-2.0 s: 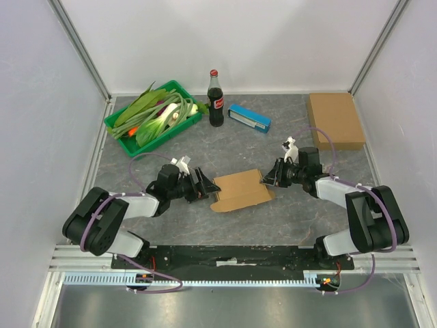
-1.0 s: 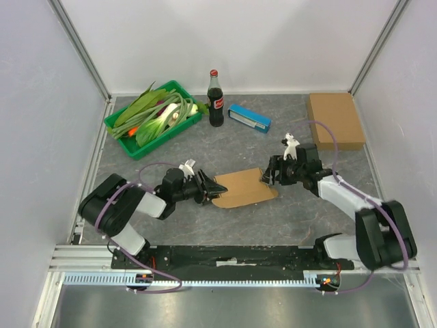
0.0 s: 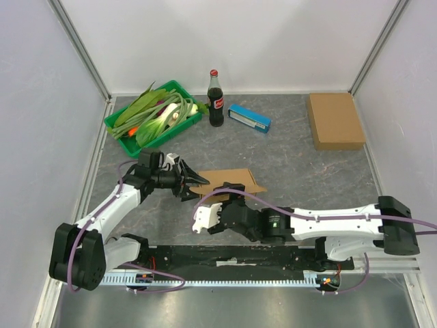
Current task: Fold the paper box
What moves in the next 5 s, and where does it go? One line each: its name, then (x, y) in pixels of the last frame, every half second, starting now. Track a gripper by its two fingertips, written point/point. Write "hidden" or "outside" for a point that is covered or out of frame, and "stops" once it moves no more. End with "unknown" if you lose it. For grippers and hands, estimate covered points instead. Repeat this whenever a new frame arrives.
small brown paper box: (227, 184) (233, 186) (239, 189) (245, 192) (247, 199) (251, 201) stops
robot's left gripper: (205, 194)/(208, 183) (205, 194)/(208, 183) (196, 194)/(205, 179) (181, 181)/(193, 180) (209, 174)/(218, 182) (216, 173)/(220, 180) (214, 176)/(218, 186) (228, 179)/(230, 185) (230, 181)/(230, 181) stops
robot's right gripper: (220, 206)/(224, 183) (221, 195)/(224, 183) (226, 199)/(229, 186) (238, 200)/(241, 187) (239, 204)/(242, 193) (243, 206)/(246, 195) (246, 205)/(249, 193) (245, 206)/(248, 194) (245, 206)/(248, 194) (242, 207)/(247, 192) (243, 207)/(251, 189)

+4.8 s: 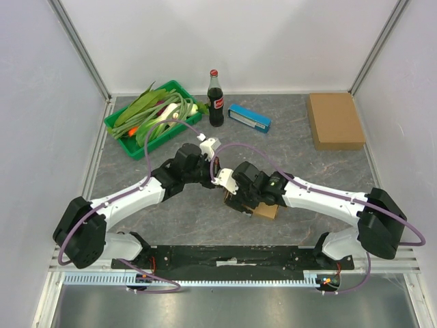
small brown paper box: (252, 202) (254, 198) (257, 197) (258, 196) (260, 196) (260, 195) (258, 195) stops
robot's left gripper: (230, 182)/(230, 182) (231, 183)/(231, 183) (228, 185)/(231, 186) (227, 181)/(232, 184) (234, 180)/(234, 180) (235, 180)/(235, 180) (234, 183)/(234, 183) (235, 182)/(235, 182) (235, 182)/(235, 182) (232, 185)/(232, 185) (223, 195)/(223, 195)
robot's right gripper: (241, 209)/(249, 191) (244, 205)/(252, 188) (245, 203)/(254, 186) (246, 202)/(255, 186) (249, 201)/(258, 186) (248, 203)/(259, 185) (247, 201)/(254, 187) (246, 200)/(253, 187) (246, 200)/(252, 187) (246, 199)/(251, 187) (240, 198)/(252, 182)

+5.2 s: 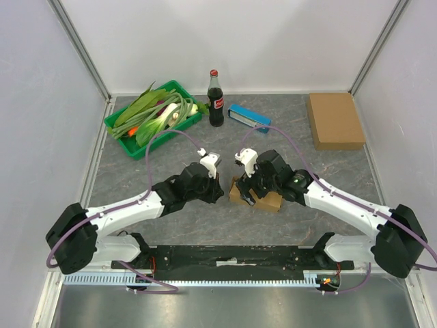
robot's left gripper: (223, 192)/(223, 192) (230, 177)/(241, 183) (230, 181)/(237, 184) (231, 183)/(235, 185) (233, 185)/(233, 185) (233, 184)/(233, 184) (233, 184)/(233, 184) (235, 185)/(235, 185) (233, 184)/(233, 184) stops
robot's right gripper: (241, 197)/(254, 181) (248, 185)/(265, 172) (279, 189)/(297, 186) (285, 195)/(291, 193) (285, 193)/(285, 193) (281, 193)/(286, 193) (286, 198)/(288, 198) (285, 199)/(285, 199) (282, 198)/(282, 198) (281, 198)/(281, 198) (278, 198)/(278, 198)

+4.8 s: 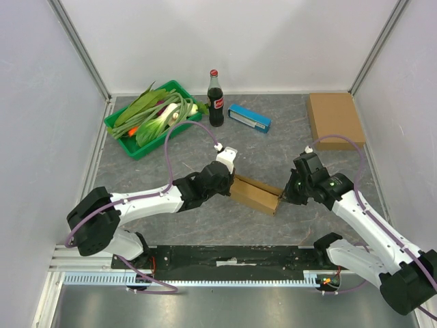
small brown paper box: (255, 195) (255, 195) (255, 195) (254, 195) (252, 196) (249, 197) stops
robot's left gripper: (233, 181)/(233, 181) (232, 181)/(232, 181) (232, 181)/(232, 181) (232, 181)/(232, 181) (223, 186)/(231, 190) (209, 175)/(226, 177) (227, 172)/(236, 172) (225, 181)/(231, 183) (223, 185)/(230, 186) (235, 162)/(240, 164) (255, 182)/(255, 182)
robot's right gripper: (279, 198)/(279, 198) (278, 198)/(278, 198) (279, 197)/(279, 197) (278, 199)/(278, 199) (275, 199)/(275, 199) (273, 198)/(277, 198) (270, 198)/(278, 198) (263, 199)/(279, 198) (263, 183)/(282, 191) (259, 180)/(272, 192) (264, 204)/(264, 204)

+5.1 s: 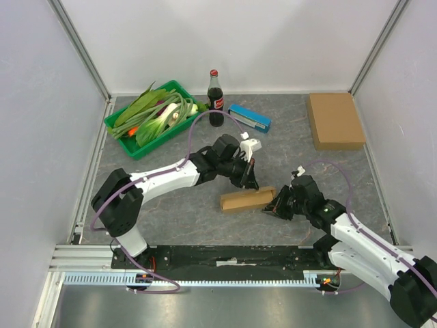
small brown paper box: (248, 200) (246, 201) (246, 201) (246, 202) (245, 202) (246, 202) (245, 204) (249, 207) (249, 206) (255, 195) (283, 181)
robot's left gripper: (258, 187)/(258, 187) (256, 189)/(256, 189) (255, 190)/(255, 190) (255, 190)/(255, 190) (241, 184)/(242, 185) (233, 204)/(233, 204) (231, 209)/(232, 209) (224, 229)/(225, 230) (195, 178)/(206, 182) (167, 177)/(177, 181) (171, 180)/(181, 186)
robot's right gripper: (262, 210)/(262, 210) (257, 202)/(257, 202) (274, 187)/(274, 187) (268, 187)/(268, 187) (256, 182)/(256, 182) (255, 193)/(255, 193) (257, 195)/(257, 195) (266, 192)/(276, 192) (232, 212)/(244, 192) (243, 215)/(247, 199) (274, 172)/(284, 165)

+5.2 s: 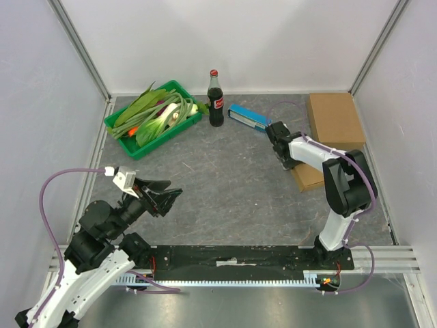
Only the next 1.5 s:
small brown paper box: (307, 173) (332, 178) (346, 175) (358, 174)
robot's right gripper: (294, 168)/(304, 163) (321, 172)/(331, 169) (341, 175)/(356, 172) (243, 169)/(265, 160)

